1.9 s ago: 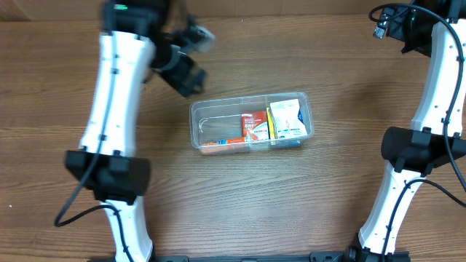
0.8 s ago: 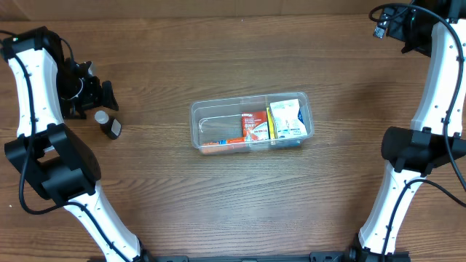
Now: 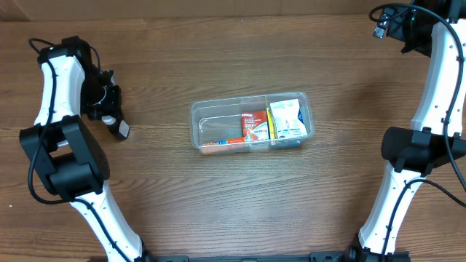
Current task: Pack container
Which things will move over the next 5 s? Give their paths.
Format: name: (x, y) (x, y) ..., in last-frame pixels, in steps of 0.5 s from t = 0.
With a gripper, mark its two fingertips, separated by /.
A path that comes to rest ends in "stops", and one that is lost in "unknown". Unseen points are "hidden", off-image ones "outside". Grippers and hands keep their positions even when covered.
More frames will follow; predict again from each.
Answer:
dark bottle with white cap: (117, 127) (117, 130) (125, 132) (147, 140) (147, 140) (147, 140) (145, 141) (143, 142) stops
robot's left gripper: (115, 118)/(122, 116) (112, 122)/(128, 118) (121, 124)/(138, 121) (122, 122)/(138, 120) (146, 76)/(172, 92) (136, 114)/(167, 115) (138, 138)/(167, 120) (127, 158)/(152, 134) (123, 152)/(147, 130) (131, 137)/(151, 121) (129, 134)/(151, 121)

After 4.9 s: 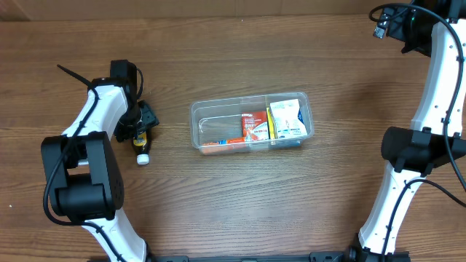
dark bottle with white cap: (141, 143) (143, 145) (145, 150) (141, 115) (206, 105) (222, 111) (221, 118) (221, 125) (220, 120) (219, 115) (219, 115)
robot's left gripper: (130, 134)/(150, 122) (135, 131)/(158, 121) (141, 134)/(155, 129) (131, 103)/(148, 98) (210, 77)/(225, 86) (237, 98)/(245, 112) (234, 105)/(239, 121) (232, 102)/(239, 123) (225, 77)/(245, 108) (193, 55)/(233, 81) (170, 74)/(210, 99)

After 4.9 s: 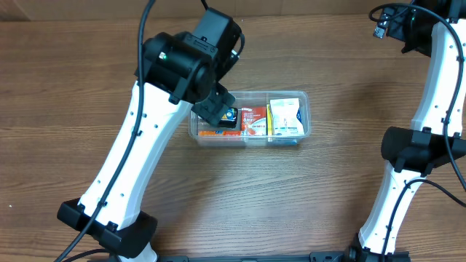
robot's left gripper: (172, 80)/(211, 105) (98, 37)/(156, 49) (113, 96)/(164, 106) (134, 138)/(178, 149) (137, 151)/(177, 159) stops
robot's right gripper: (376, 34)/(414, 47) (376, 34)/(414, 47) (376, 34)/(413, 47) (376, 34)/(414, 47) (376, 34)/(414, 47) (376, 34)/(414, 47) (363, 30)/(401, 40) outside (349, 98)/(395, 93) (332, 138)/(371, 131) (329, 146)/(367, 138)

